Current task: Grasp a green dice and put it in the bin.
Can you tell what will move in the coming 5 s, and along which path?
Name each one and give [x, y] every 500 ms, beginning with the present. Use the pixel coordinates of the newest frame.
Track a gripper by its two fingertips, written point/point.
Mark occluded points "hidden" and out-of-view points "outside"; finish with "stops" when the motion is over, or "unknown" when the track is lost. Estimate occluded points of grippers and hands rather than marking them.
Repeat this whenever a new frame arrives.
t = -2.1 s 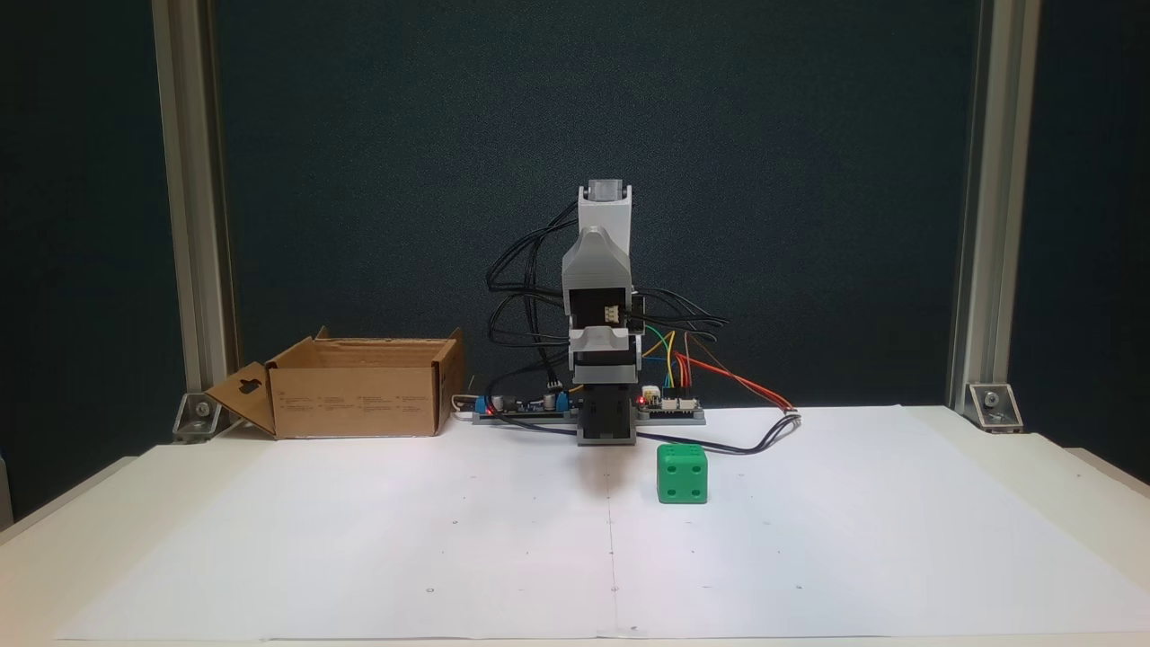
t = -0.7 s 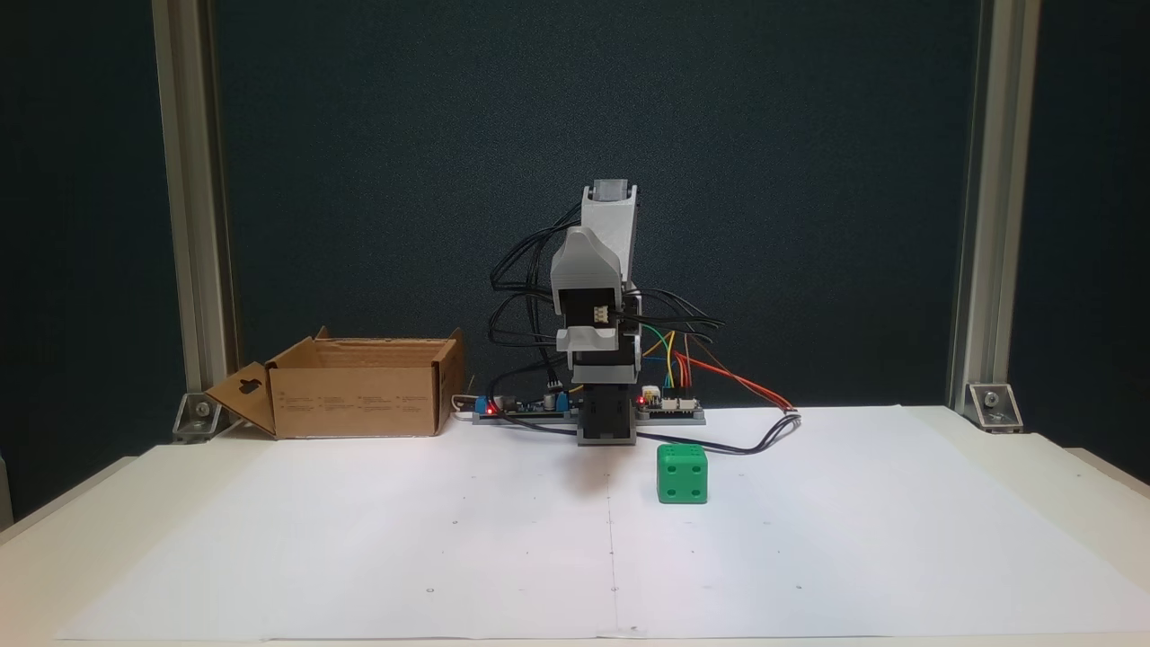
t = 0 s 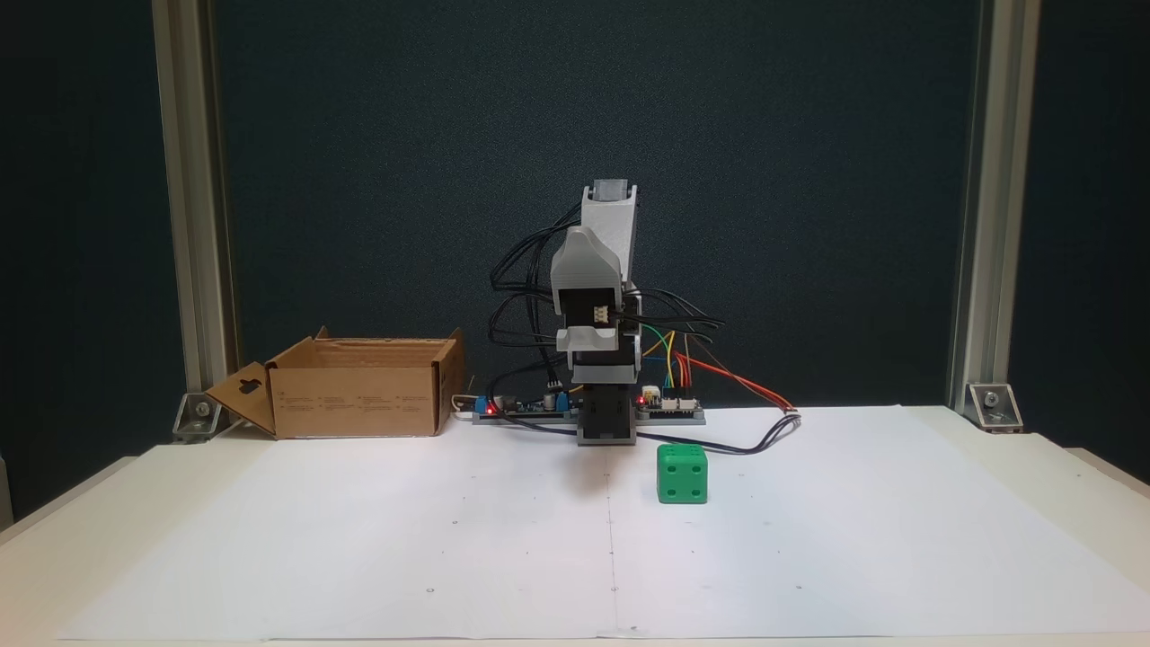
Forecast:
robot gripper: [580, 232]/[584, 334] [582, 232]/[585, 334] [586, 265]/[591, 353] [592, 306]/[597, 376] [636, 298]/[636, 340] [658, 320]/[653, 330] [665, 339]/[659, 340] [658, 374]/[653, 370] [660, 402]/[655, 395] [663, 407]/[657, 399] [665, 420]/[659, 412]

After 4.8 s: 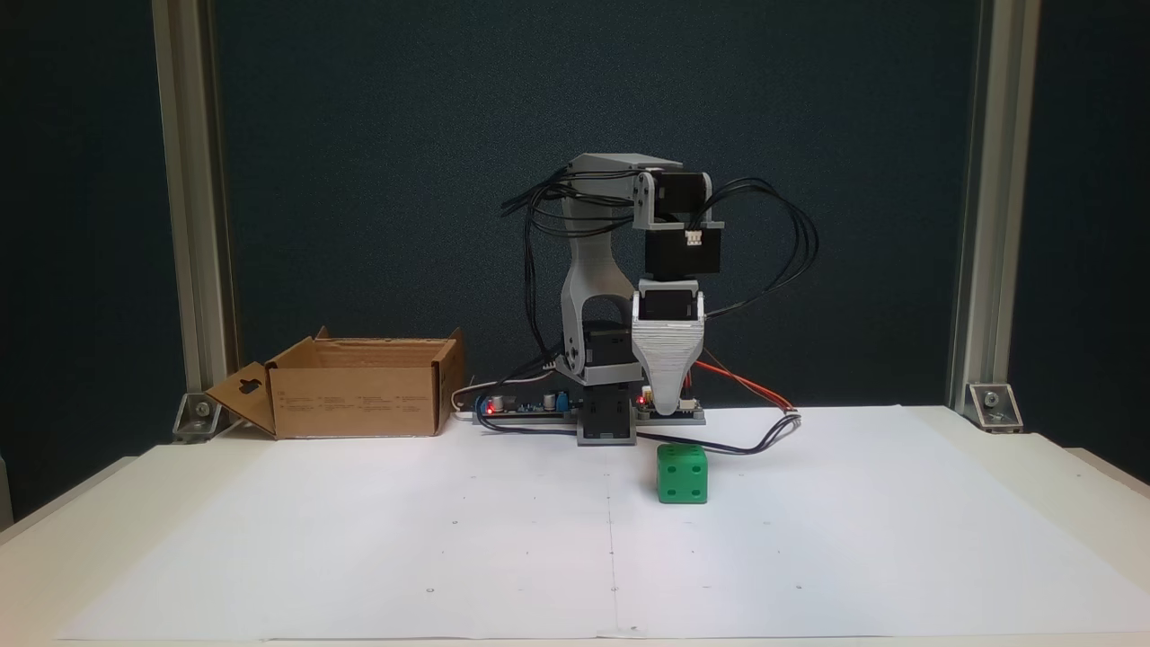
green dice: [681, 474] [681, 474] [681, 474] [681, 474] [681, 474] [681, 474] [681, 474] [668, 428] [587, 351] [491, 288] [405, 298]
robot gripper: [667, 410]/[659, 403] [663, 435]/[658, 426] [663, 467]/[656, 453] [668, 481]/[661, 464] [671, 493]/[665, 472] [673, 501]/[669, 476] [678, 500]/[670, 475] [663, 455]/[660, 439] [569, 373]/[594, 363] [460, 303]/[513, 299] [373, 307]/[428, 312]

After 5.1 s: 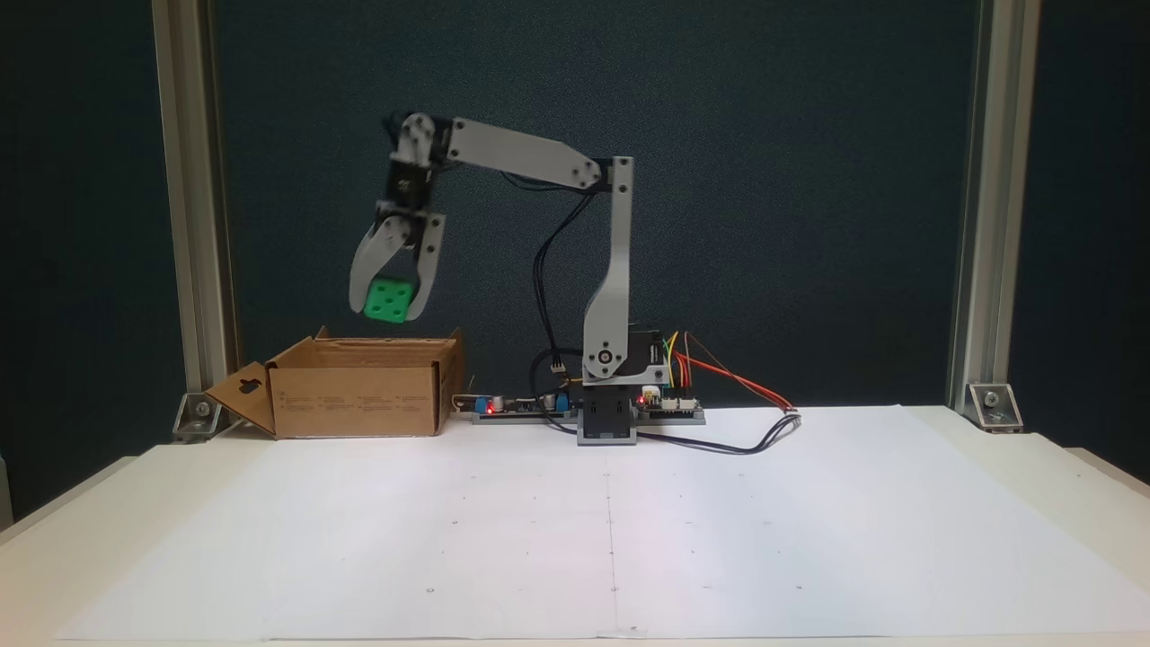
green dice: [388, 300] [358, 361] hidden hidden hidden hidden hidden hidden hidden hidden hidden
robot gripper: [356, 307]/[411, 315] [320, 368]/[383, 372] [304, 336]/[372, 358] [309, 220]/[372, 282] [506, 223]/[532, 300] [601, 318]/[603, 388] [598, 325]/[600, 421] [602, 273]/[602, 385] [602, 293]/[602, 403] [602, 259]/[602, 377] [602, 257]/[602, 376]

